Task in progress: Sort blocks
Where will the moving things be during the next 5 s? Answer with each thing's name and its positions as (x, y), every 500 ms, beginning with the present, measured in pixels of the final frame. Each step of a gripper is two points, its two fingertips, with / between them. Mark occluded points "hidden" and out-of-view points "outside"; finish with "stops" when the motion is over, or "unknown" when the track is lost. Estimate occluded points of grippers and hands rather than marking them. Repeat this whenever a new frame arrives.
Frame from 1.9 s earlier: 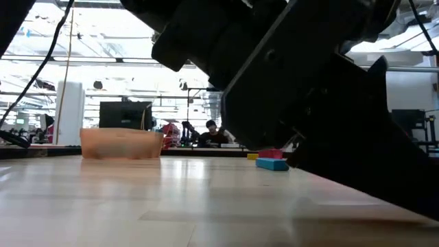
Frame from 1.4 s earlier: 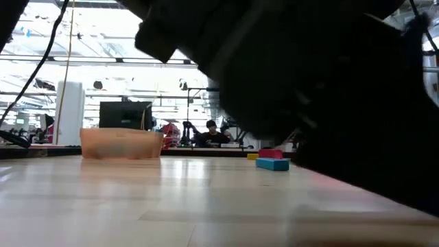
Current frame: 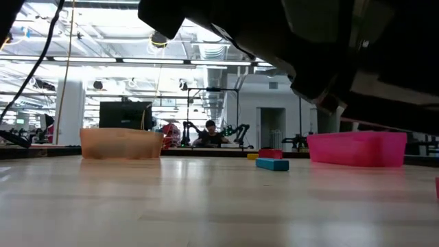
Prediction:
robot's left gripper: outside outside outside outside outside outside (330, 206)/(327, 229) (290, 194)/(277, 210) (281, 198)/(265, 214) (269, 180)/(249, 195) (214, 22)/(192, 24)
robot's right gripper: (317, 52)/(324, 64) (312, 48)/(320, 62) (312, 46)/(319, 60) (311, 45)/(318, 60) (324, 33)/(328, 52) outside/(363, 10) outside outside outside outside (314, 58)/(309, 66)

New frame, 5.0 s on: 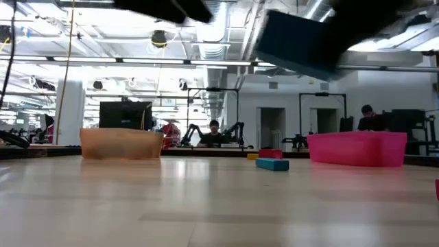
blue block: (299, 45) (200, 26) (184, 29) (181, 35) (179, 42) (179, 47) (180, 47) (174, 61) (137, 101) (119, 135) (123, 143)
robot's left gripper: (214, 22)/(192, 24) (165, 13)/outside (168, 33)/(160, 9) (172, 44)/(169, 18) (186, 56)/(188, 34) (186, 58)/(190, 39) (188, 52)/(189, 42) (176, 59)/(178, 53) (130, 101)/(133, 101) (113, 128)/(115, 131) (115, 125)/(119, 129)
robot's right gripper: (314, 58)/(309, 66) (208, 37)/(212, 36) (188, 37)/(193, 31) (188, 48)/(193, 43) (184, 50)/(190, 45) (187, 53)/(192, 48) (189, 56)/(194, 50) (199, 67)/(209, 56) (223, 81)/(234, 71) (283, 93)/(293, 81) (269, 127)/(277, 119)

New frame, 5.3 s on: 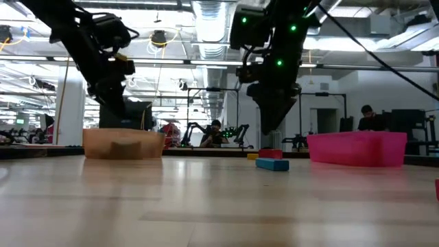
yellow block: (261, 156) (261, 156) (261, 156) (261, 156) (260, 156) (260, 156) (259, 156) (258, 156) (263, 143) (275, 109) (327, 111)
robot's left gripper: (120, 118)/(125, 119) (139, 104)/(140, 100) (150, 91)/(148, 83) (160, 97)/(154, 88) (170, 110)/(163, 103) (170, 110)/(162, 102) (169, 109)/(161, 101) (168, 103)/(156, 94) (167, 104)/(155, 94) (167, 104)/(155, 94) (170, 100)/(159, 90)
robot's right gripper: (265, 134)/(273, 128) (262, 136)/(269, 133) (263, 137)/(270, 134) (262, 143)/(268, 143) (264, 162)/(270, 162) (265, 160)/(270, 160) (263, 160)/(267, 160) (264, 161)/(268, 161) (267, 157)/(271, 157) (284, 108)/(287, 110) (348, 92)/(353, 92)

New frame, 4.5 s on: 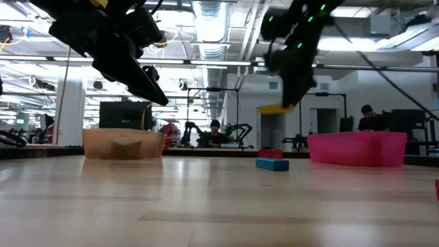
yellow block: (275, 109) (327, 111) hidden hidden hidden hidden hidden hidden hidden hidden hidden
red block: (270, 154) (270, 154) (270, 154) (270, 154) (270, 154) (270, 154) (272, 153) (273, 153) (264, 95) (239, 18) hidden
robot's left gripper: (167, 104)/(155, 94) (170, 100)/(159, 90) (179, 88)/(168, 77) (209, 103)/(202, 98) (251, 120)/(249, 122) (271, 141)/(270, 143) (267, 158)/(265, 159) (270, 154)/(269, 154) (262, 94)/(260, 92) outside outside
robot's right gripper: (284, 108)/(287, 110) (348, 92)/(353, 92) (377, 128)/(381, 126) (364, 116)/(374, 114) (348, 86)/(354, 94) (364, 89)/(364, 98) (365, 102)/(363, 110) (363, 95)/(364, 103) (335, 51)/(332, 55) (305, 15)/(304, 11) outside

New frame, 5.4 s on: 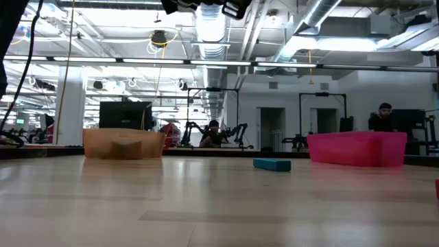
robot's left gripper: outside outside outside outside outside outside outside outside (172, 65)/(127, 36) (205, 57)/(152, 34) (232, 7)/outside
robot's right gripper: outside outside outside outside outside outside outside outside/(400, 13) outside outside outside

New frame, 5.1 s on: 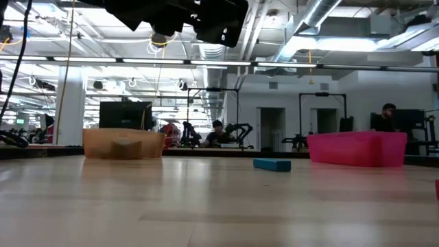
long red block: (438, 189) (438, 189) (438, 189) (438, 189) (434, 193) (434, 193) (434, 193) (424, 191) (409, 187) stops
robot's left gripper: (234, 6)/outside (238, 8)/outside (239, 12)/outside (228, 35)/(175, 16) (220, 46)/(165, 28) (211, 55)/(156, 38) (211, 55)/(156, 38) (209, 62)/(156, 44) (219, 81)/(175, 71) (204, 96)/(159, 86) (202, 117)/(167, 114)
robot's right gripper: outside outside outside outside outside outside outside outside outside outside (382, 169)/(375, 166)

